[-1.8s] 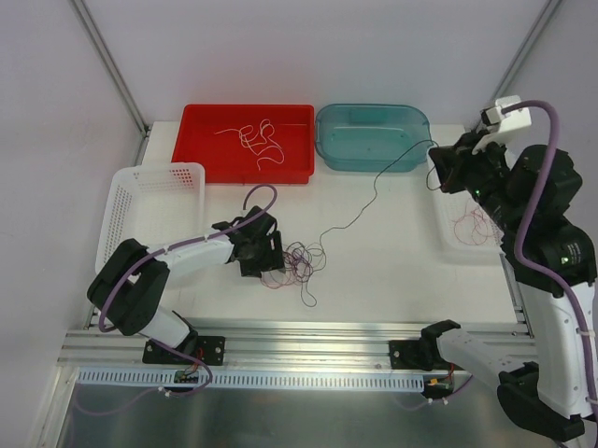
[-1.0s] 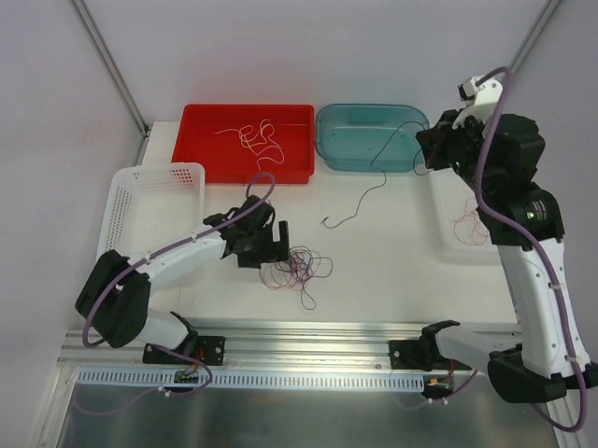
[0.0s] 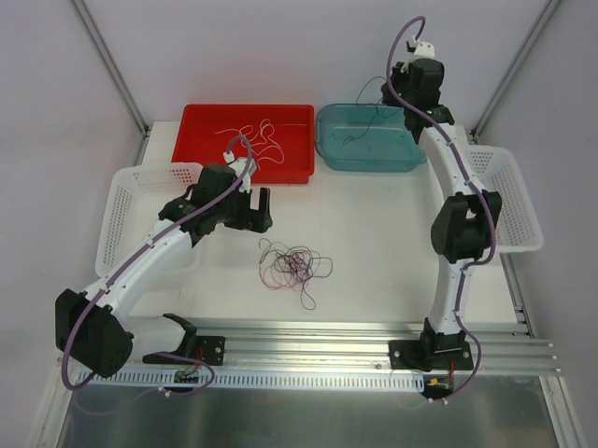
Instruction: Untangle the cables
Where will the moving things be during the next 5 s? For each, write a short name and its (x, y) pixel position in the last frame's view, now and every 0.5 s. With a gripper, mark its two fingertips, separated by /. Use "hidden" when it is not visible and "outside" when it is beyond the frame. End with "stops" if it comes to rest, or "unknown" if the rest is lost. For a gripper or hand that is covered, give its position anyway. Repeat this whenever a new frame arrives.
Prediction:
thin black cable: (368, 110) (359, 144) (363, 143) stops
thin purple cable: (299, 270) (299, 270) (299, 270) (299, 272) (300, 271) (302, 270) (309, 270) (330, 268) (343, 260) (351, 260) (344, 266)
thin purple cable: (290, 261) (290, 261) (290, 261) (290, 263) (292, 263) (293, 262) (300, 261) (316, 255) (325, 244) (332, 244) (332, 257)
tangle of red and black cables: (294, 269) (294, 269) (294, 269) (294, 270) (295, 270) (296, 270) (304, 270) (324, 271) (342, 266) (352, 269) (344, 276)
robot's left gripper: (240, 216)/(271, 222) (240, 217)/(271, 223) (239, 219)/(270, 224) (239, 238)/(268, 239) (248, 248)/(273, 247) (262, 252)/(272, 252) (267, 253)/(268, 253) (244, 188)/(245, 188) (196, 113)/(198, 113) (197, 116)/(198, 116) (262, 212)/(263, 212)
robot's right gripper: (384, 87)/(384, 87) (365, 123)/(385, 127) (311, 200)/(331, 197) (284, 264)/(304, 258) (299, 268)/(304, 267) (301, 267)/(304, 266) (307, 269)/(310, 268) (339, 270)/(344, 270) (371, 268)/(375, 269) (387, 269)/(391, 271) (358, 250)/(371, 248)

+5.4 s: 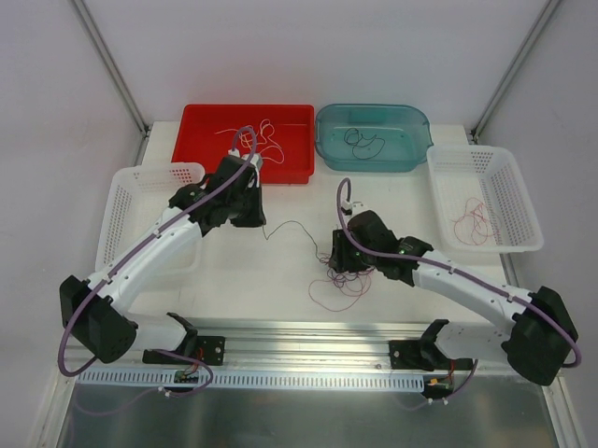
thin purple cable: (345, 268) (344, 266) (343, 264) (340, 263) (334, 262) (272, 259) (229, 257) (230, 258) (231, 258) (236, 260) (238, 262)
thin purple cable: (333, 259) (332, 257) (330, 255) (327, 253) (318, 252) (265, 255) (230, 258) (232, 261) (234, 263) (242, 264) (247, 264)
tangle of red and black cables: (344, 277) (343, 275) (342, 273) (341, 271) (337, 268) (277, 264) (234, 262) (234, 263) (234, 263) (237, 263) (239, 262)
robot's left gripper: (264, 221)/(265, 221) (265, 227)/(266, 227) (265, 231)/(266, 231) (245, 224)/(246, 224) (170, 162)/(171, 162) (172, 152)/(173, 152) (279, 193)/(280, 193) (311, 208)/(340, 220) (232, 242)/(267, 241) (269, 242)/(298, 244) (339, 272)/(365, 283)
robot's right gripper: (330, 263)/(342, 261) (326, 259)/(338, 260) (329, 260)/(336, 261) (341, 258)/(343, 259) (385, 267)/(386, 268) (400, 268)/(402, 269) (373, 257)/(382, 258) (376, 246)/(395, 247) (364, 253)/(385, 252) (361, 258)/(383, 255) (376, 254)/(399, 253)

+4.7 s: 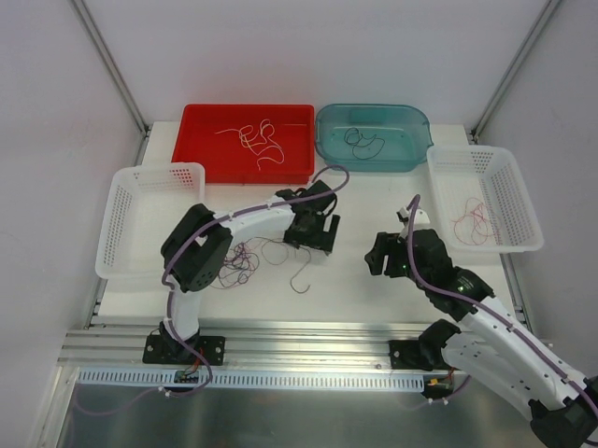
thin purple cable: (239, 261) (237, 262) (243, 261) (247, 260) (272, 259) (312, 259) (321, 259) (321, 259) (319, 259) (318, 257) (296, 239)
thin purple cable: (247, 263) (247, 264) (249, 267) (251, 267) (271, 265) (308, 264) (317, 264) (317, 264) (317, 263) (315, 261) (303, 244)
tangle of red and black cables: (239, 262) (239, 262) (248, 263) (251, 262) (275, 263) (316, 265) (326, 265) (326, 265) (326, 264) (325, 261) (329, 251)
robot's left gripper: (299, 247)/(327, 252) (347, 278)/(373, 291) (273, 240)/(304, 240) (235, 249)/(266, 243) (315, 252)/(342, 254) (309, 251)/(337, 254) (285, 260)/(311, 255) (290, 266)/(306, 263) (299, 262)/(303, 261) (296, 252)/(297, 251) (243, 209)/(244, 208)
robot's right gripper: (367, 256)/(389, 254) (380, 252)/(403, 251) (369, 252)/(391, 249) (355, 258)/(376, 253) (359, 256)/(381, 253) (360, 257)/(382, 253) (340, 262)/(361, 258) (329, 258)/(350, 255) (327, 259)/(347, 257) (347, 257)/(348, 257) (398, 253)/(398, 253)

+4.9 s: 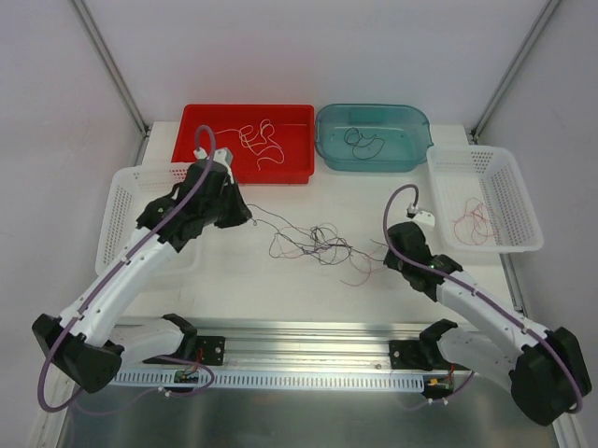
thin purple cable: (301, 239) (268, 240) (263, 234) (266, 237) (260, 230) (244, 212) (228, 194) (197, 193) (171, 171) (144, 195) (174, 229)
thin purple cable: (306, 243) (283, 252) (278, 247) (279, 252) (288, 255) (304, 255) (320, 256) (363, 254) (374, 257) (373, 258) (364, 258)
tangle of red and black cables: (328, 249) (338, 263) (338, 271) (328, 267) (327, 266) (337, 267) (347, 268) (371, 272) (376, 276) stops
robot's left gripper: (249, 214)/(250, 213) (202, 203)/(203, 203) (222, 196)/(223, 196) (252, 205)/(253, 205) (250, 207)/(251, 207) (246, 208)/(247, 208) (202, 181)/(203, 181) (170, 157)/(172, 157) (146, 130)/(147, 129) (140, 171)/(141, 170) (153, 204)/(183, 192)
robot's right gripper: (391, 253)/(391, 253) (429, 247)/(429, 247) (406, 242)/(418, 246) (325, 246)/(347, 240) (272, 249)/(291, 240) (271, 253)/(275, 250) (317, 249)/(317, 249) (380, 250)/(380, 250) (382, 257)/(382, 257) (383, 260)/(383, 260) (369, 256)/(370, 256)

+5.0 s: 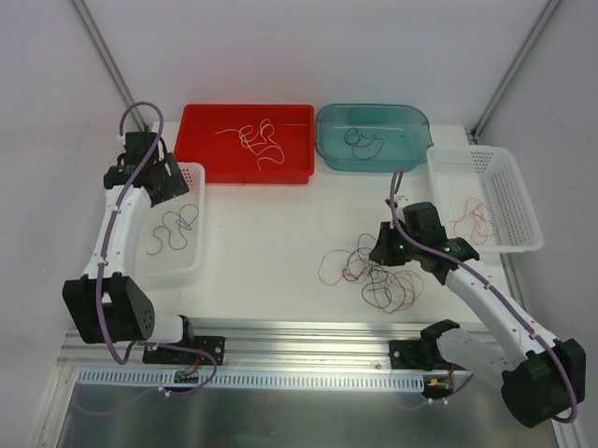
thin purple cable: (364, 258) (358, 257) (358, 255) (358, 255) (358, 255) (352, 252) (325, 228) (273, 203) (233, 192) (217, 206) (213, 238)
robot's left gripper: (153, 203)/(180, 192) (228, 210)/(260, 207) (311, 230)/(340, 236) (331, 241)/(352, 242) (340, 248)/(352, 247) (336, 247)/(336, 247) (300, 193)/(301, 193) (192, 144)/(193, 143) (87, 120)/(88, 120) (79, 152)/(80, 151) (124, 215)/(126, 214)
robot's right gripper: (370, 256)/(371, 256) (360, 250)/(370, 248) (382, 263)/(410, 268) (385, 264)/(413, 270) (386, 263)/(413, 270) (373, 270)/(399, 274) (373, 285)/(378, 286) (382, 283)/(382, 283) (385, 282)/(385, 282) (388, 280)/(388, 280) (382, 260)/(382, 260)

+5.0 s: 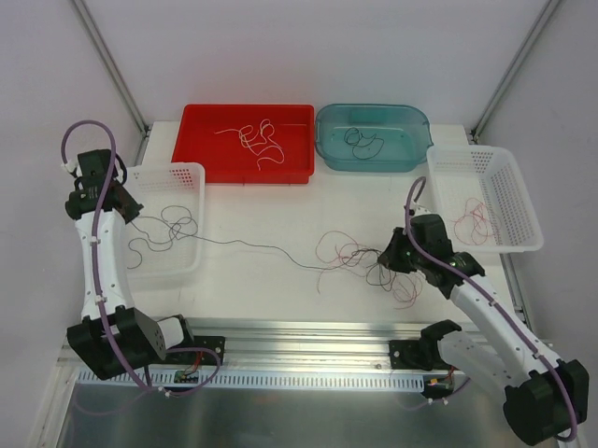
thin purple cable: (213, 241) (220, 248) (226, 254) (226, 254) (226, 254) (227, 256) (227, 256) (224, 253) (218, 251) (209, 240) (194, 225)
tangle of red and black cables: (369, 267) (363, 270) (358, 273) (358, 273) (358, 273) (358, 275) (358, 277) (357, 275) (355, 272) (361, 272) (366, 273)
robot's left gripper: (127, 218)/(129, 217) (138, 229)/(166, 207) (236, 259)/(267, 249) (276, 286)/(299, 277) (283, 287)/(296, 278) (287, 285)/(287, 284) (284, 279)/(284, 279) (277, 267)/(277, 266) (248, 258)/(249, 258) (208, 229)/(209, 229) (173, 171)/(174, 170)
robot's right gripper: (379, 259)/(379, 259) (358, 264)/(377, 263) (359, 262)/(382, 260) (357, 269)/(382, 266) (356, 268)/(381, 266) (349, 269)/(373, 264) (331, 267)/(350, 260) (333, 267)/(339, 265) (340, 263)/(341, 263) (357, 263)/(358, 264) (364, 268)/(366, 268)

